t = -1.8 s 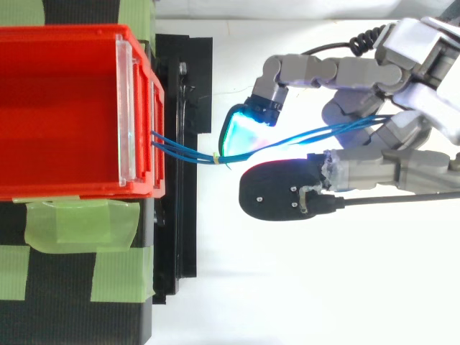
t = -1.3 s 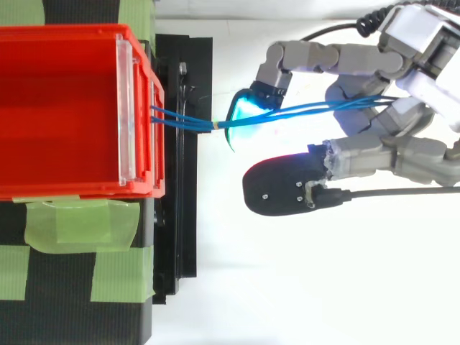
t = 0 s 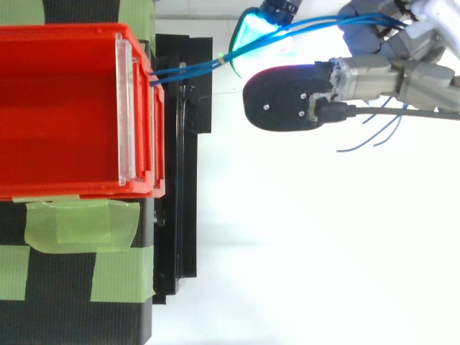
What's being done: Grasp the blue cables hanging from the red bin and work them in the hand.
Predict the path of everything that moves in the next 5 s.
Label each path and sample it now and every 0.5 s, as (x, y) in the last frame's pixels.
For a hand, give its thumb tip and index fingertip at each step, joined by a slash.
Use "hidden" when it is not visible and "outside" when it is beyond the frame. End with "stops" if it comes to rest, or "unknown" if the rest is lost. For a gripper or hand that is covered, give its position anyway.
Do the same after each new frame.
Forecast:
blue cable bundle: (282, 34) (282, 40) (279, 47) (273, 57) (273, 61) (272, 64) (272, 68) (273, 61) (274, 51) (274, 48) (275, 47)
robot hand: (241, 70)/(250, 80) (237, 65)/(247, 85) (227, 72)/(237, 98) (217, 82)/(226, 110) (215, 85)/(226, 114) (212, 88)/(225, 119) (211, 91)/(223, 119) (207, 86)/(219, 96) (204, 77)/(216, 80) (201, 71)/(216, 78) (199, 68)/(217, 81)

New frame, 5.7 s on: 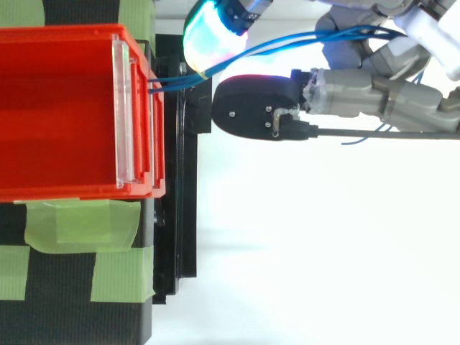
blue cable bundle: (277, 45) (279, 51) (279, 63) (280, 58) (283, 41) (286, 28) (290, 25) (287, 20) (282, 14) (282, 24) (286, 47)
robot hand: (195, 63)/(219, 85) (203, 69)/(225, 96) (223, 87)/(239, 111) (235, 86)/(246, 109) (236, 70)/(246, 93) (238, 59)/(248, 82) (251, 58)/(255, 69) (251, 44)/(247, 45) (238, 34)/(233, 30) (225, 58)/(226, 61) (227, 73)/(231, 92)

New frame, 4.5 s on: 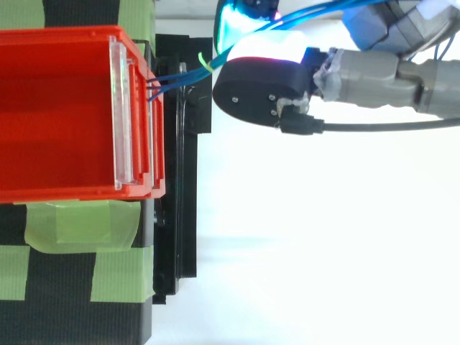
blue cable bundle: (282, 24) (286, 47) (277, 7) (277, 7) (277, 6) (277, 6) (286, 15) (296, 25) (302, 30) (298, 24) (292, 16)
robot hand: (225, 58)/(226, 61) (227, 73)/(231, 92) (227, 45)/(236, 70) (220, 40)/(226, 59) (213, 35)/(216, 47) (206, 30)/(206, 36) (228, 37)/(233, 44) (250, 43)/(260, 51) (264, 47)/(277, 58) (255, 38)/(268, 48) (242, 27)/(254, 37)

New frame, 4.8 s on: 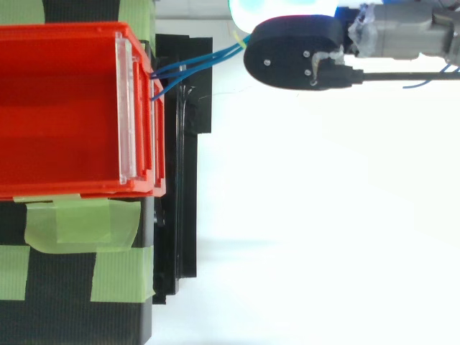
blue cable bundle: (291, 14) (293, 17) (297, 35) (301, 48) (305, 57) (310, 70) (314, 94) (316, 97) (313, 84) (311, 65) (309, 48)
robot hand: (243, 23)/(254, 27) (241, 33)/(255, 52) (244, 49)/(260, 78) (248, 60)/(267, 91) (252, 68)/(274, 97) (259, 79)/(281, 110) (276, 103)/(285, 131) (281, 110)/(284, 125) (278, 97)/(278, 119) (269, 78)/(271, 96) (260, 62)/(265, 72)

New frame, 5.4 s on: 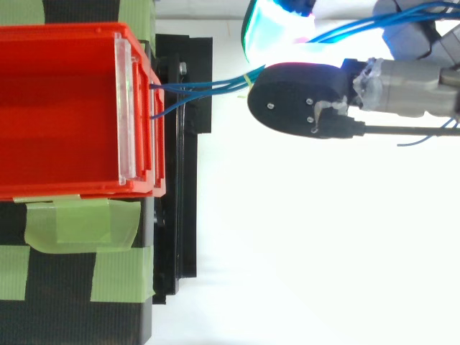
blue cable bundle: (308, 45) (308, 40) (308, 38) (308, 40) (308, 50) (309, 60) (309, 75) (309, 89) (309, 91) (309, 102) (309, 115)
robot hand: (255, 59)/(261, 69) (252, 57)/(264, 62) (248, 59)/(265, 59) (246, 61)/(263, 63) (246, 65)/(264, 77) (245, 68)/(264, 91) (247, 80)/(265, 105) (249, 95)/(266, 115) (245, 104)/(266, 113) (240, 116)/(268, 120) (232, 128)/(273, 129)

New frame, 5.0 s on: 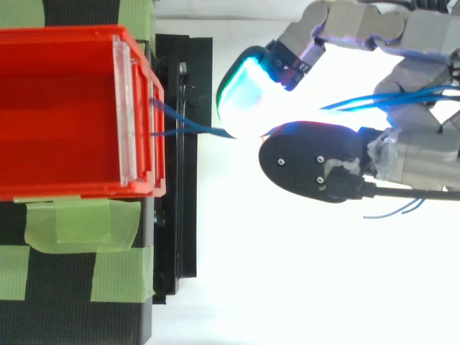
blue cable bundle: (309, 115) (309, 125) (310, 118) (310, 111) (310, 105) (310, 97) (308, 83) (308, 86) (309, 90) (309, 79) (309, 77)
robot hand: (232, 128)/(273, 129) (230, 132)/(271, 167) (244, 124)/(280, 170) (257, 116)/(288, 173) (267, 108)/(295, 176) (261, 100)/(292, 172) (249, 82)/(279, 155) (245, 87)/(274, 155) (248, 93)/(269, 130) (247, 83)/(272, 102) (247, 81)/(271, 100)

